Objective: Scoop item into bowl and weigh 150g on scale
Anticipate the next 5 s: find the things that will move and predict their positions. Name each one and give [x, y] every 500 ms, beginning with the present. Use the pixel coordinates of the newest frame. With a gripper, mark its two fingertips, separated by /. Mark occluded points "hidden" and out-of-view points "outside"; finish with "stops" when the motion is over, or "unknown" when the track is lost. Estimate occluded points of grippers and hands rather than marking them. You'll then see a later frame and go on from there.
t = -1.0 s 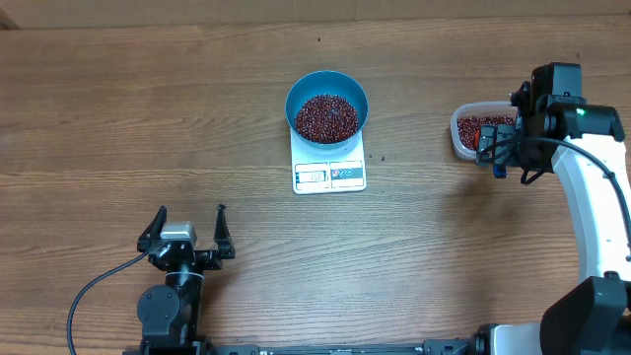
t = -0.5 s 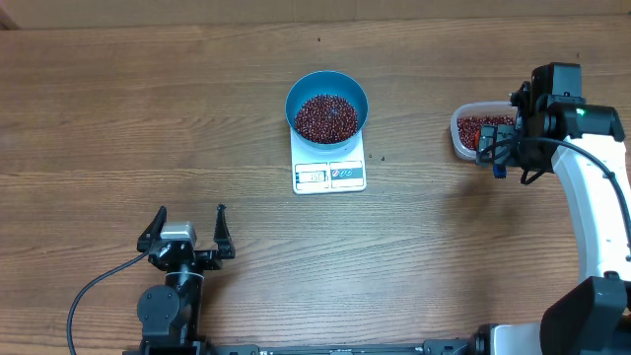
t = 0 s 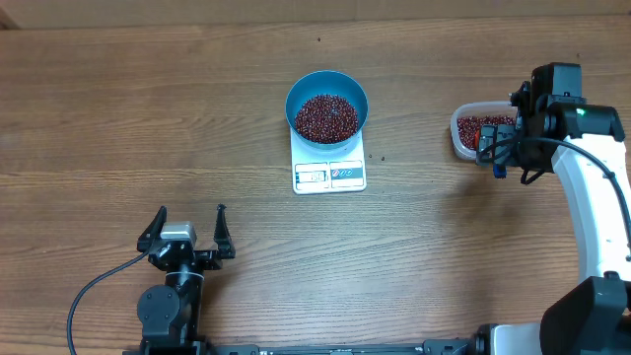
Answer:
robot's right gripper: [481, 154]/[534, 158] [479, 134]/[531, 139] [483, 94]/[536, 100] [485, 103]/[539, 109] [483, 146]/[534, 151] [481, 173]/[527, 182] [476, 182]/[520, 193] [469, 195]/[512, 207] [467, 199]/[510, 212] [472, 194]/[519, 202] [464, 196]/[515, 198]

